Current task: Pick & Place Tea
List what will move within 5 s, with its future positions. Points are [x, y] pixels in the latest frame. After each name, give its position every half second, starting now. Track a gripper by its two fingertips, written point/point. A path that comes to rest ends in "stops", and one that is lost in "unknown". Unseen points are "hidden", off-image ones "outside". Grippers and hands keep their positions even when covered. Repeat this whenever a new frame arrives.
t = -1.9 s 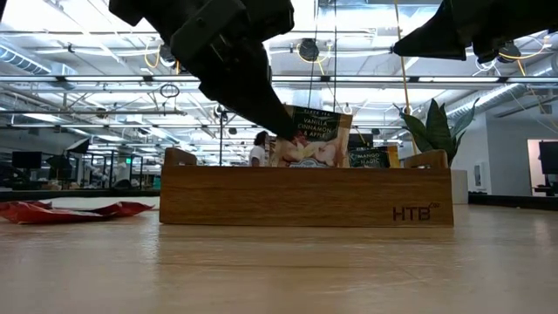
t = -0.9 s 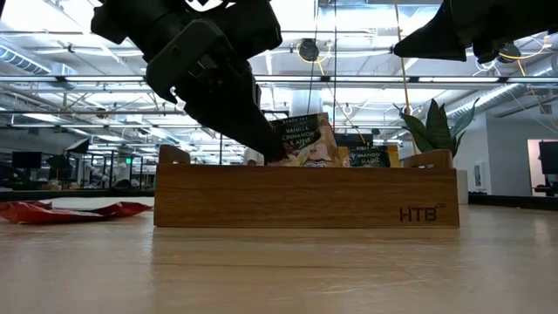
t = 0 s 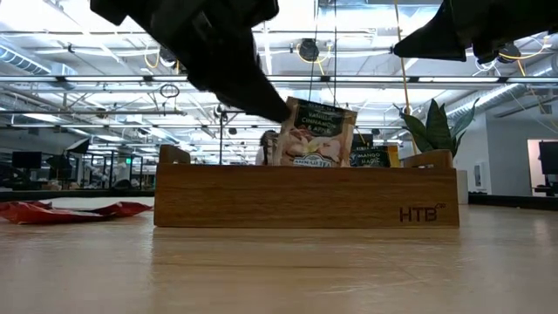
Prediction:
yellow mango tea packet: hidden hidden hidden hidden hidden hidden [310, 99] [310, 94] [310, 95] [307, 86] [304, 78]
robot's left gripper: [288, 117]/[287, 114] [259, 15]/[257, 11] [235, 63]/[237, 57] [230, 93]/[234, 89] [227, 99]/[231, 95] [250, 79]/[256, 66] [275, 77]/[280, 60] [302, 82]/[309, 66] [300, 85]/[308, 69] [299, 90]/[300, 90] [289, 50]/[289, 50]
robot's right gripper: [393, 52]/[393, 52] [385, 62]/[386, 62] [352, 170]/[359, 169] [354, 209]/[356, 203] [360, 217]/[360, 216] [328, 143]/[328, 143] [304, 108]/[304, 108] [302, 105]/[302, 105] [303, 106]/[303, 105] [303, 108]/[303, 107] [318, 109]/[320, 105]

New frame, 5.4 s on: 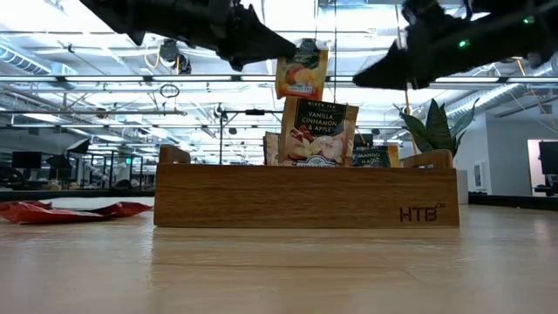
vanilla cinnamon apple tea packet: [317, 140] [317, 140] [317, 140] [317, 140] [317, 140] [317, 140] [317, 140] [317, 140] [317, 140] [322, 140] [329, 141]
yellow mango tea packet: [302, 71] [302, 80] [302, 89] [318, 102] [357, 121] [383, 138] [380, 159] [378, 165] [378, 165] hidden hidden
robot's left gripper: [295, 50]/[295, 50] [296, 60]/[296, 60] [298, 69]/[298, 69] [296, 72]/[296, 72] [284, 76]/[285, 75] [284, 77]/[285, 76] [284, 77]/[285, 76] [284, 77]/[285, 76] [283, 78]/[285, 77] stops
robot's right gripper: [350, 82]/[353, 83] [324, 73]/[325, 83] [308, 73]/[308, 81] [311, 72]/[311, 72] [360, 71]/[360, 71] [368, 112]/[368, 112] [371, 130]/[371, 131] [358, 86]/[357, 88] [390, 133]/[390, 133] [401, 186]/[401, 186] [391, 211]/[391, 211]

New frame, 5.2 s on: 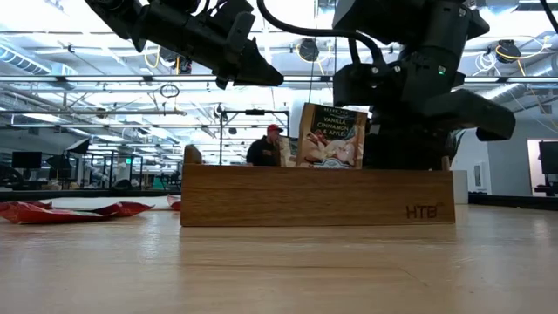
robot's left gripper: [282, 82]/[283, 81] [282, 82]/[283, 81] [282, 83]/[283, 82] [274, 101]/[275, 101] [267, 112]/[269, 112] stops
robot's right gripper: [381, 209]/[381, 209] [373, 186]/[373, 186] [339, 95]/[339, 95] [315, 157]/[319, 155] [313, 204]/[318, 201] [316, 203]/[319, 202] [318, 195]/[318, 195] [308, 189]/[305, 185] [314, 204]/[311, 201] [319, 212]/[319, 212] [310, 156]/[310, 155]

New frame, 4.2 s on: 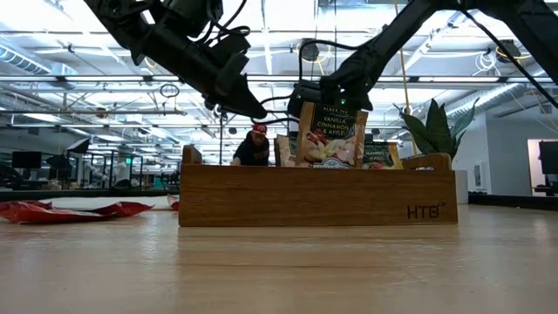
yellow mango tea packet: hidden hidden hidden [280, 122] [277, 116] [272, 111] [265, 105] [268, 101] [271, 100] [283, 98] [341, 86]
robot's left gripper: [265, 116]/[266, 116] [266, 116]/[267, 116] [263, 116]/[267, 113] [263, 116]/[275, 104] [266, 114]/[275, 104] [275, 101]/[276, 100] [271, 81]/[271, 81] [270, 81]/[270, 81] [271, 81]/[271, 81] [274, 75]/[274, 75] [259, 85]/[260, 85]
robot's right gripper: [313, 211]/[311, 208] [322, 201]/[322, 201] [298, 139]/[298, 139] [284, 128]/[284, 128] [284, 123]/[284, 123] [281, 123]/[281, 122] [303, 152]/[305, 146] [301, 74]/[302, 78] [279, 78]/[280, 83] [279, 83]/[279, 83] [322, 52]/[322, 52]

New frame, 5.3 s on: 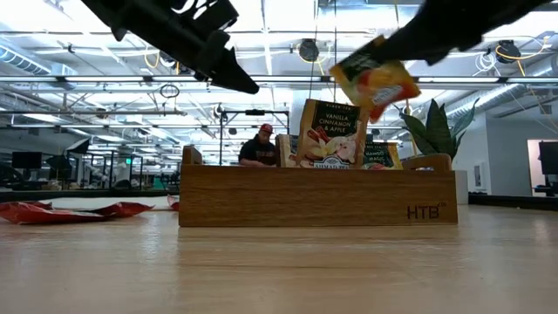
vanilla cinnamon apple tea packet: [333, 139] [330, 140] [327, 140] [323, 141] stops
yellow mango tea packet: [375, 79] [377, 107] [379, 135] [381, 162] [382, 173] [383, 177] [383, 177] [383, 177] [383, 177] [383, 177] [373, 178]
robot's left gripper: [258, 91]/[259, 91] [257, 91]/[259, 91] [260, 86]/[262, 85] [260, 86]/[263, 85] [260, 86]/[262, 85] [256, 93]/[258, 92] [258, 129]/[258, 130] [246, 146]/[246, 146] [243, 149]/[243, 149] stops
robot's right gripper: [371, 57]/[371, 57] [391, 114]/[391, 114] [383, 123]/[383, 123] [376, 147]/[376, 147] [376, 142]/[374, 141] [366, 77]/[369, 76] [349, 104]/[352, 105] [336, 155]/[335, 156] [338, 212]/[332, 209] [359, 225]/[358, 224] [322, 175]/[322, 175]

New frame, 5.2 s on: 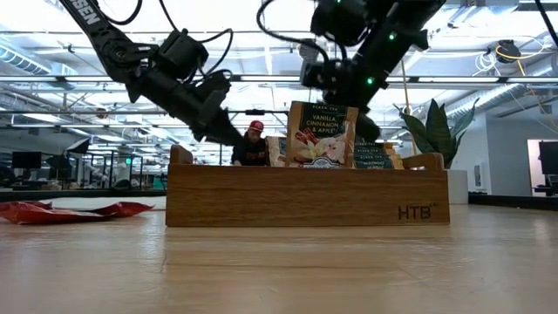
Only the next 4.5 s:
yellow mango tea packet: hidden [286, 121] [282, 105] [283, 107] [269, 115] [257, 120] [258, 117] [258, 117] [264, 108] [296, 72]
robot's left gripper: [246, 145]/[247, 144] [266, 108]/[269, 99] [269, 106]/[274, 86] [271, 96]/[272, 91] [260, 95]/[260, 95] [252, 106]/[252, 106] [252, 102]/[252, 102] [252, 102]/[252, 102] [253, 99]/[253, 99] [248, 88]/[248, 89]
robot's right gripper: [311, 151]/[311, 151] [294, 131]/[294, 131] [286, 112]/[286, 112] [287, 118]/[287, 118] [290, 138]/[292, 135] [284, 110]/[289, 106] [261, 94]/[265, 96] [261, 93]/[262, 96] [261, 105]/[261, 105] [329, 68]/[329, 68]

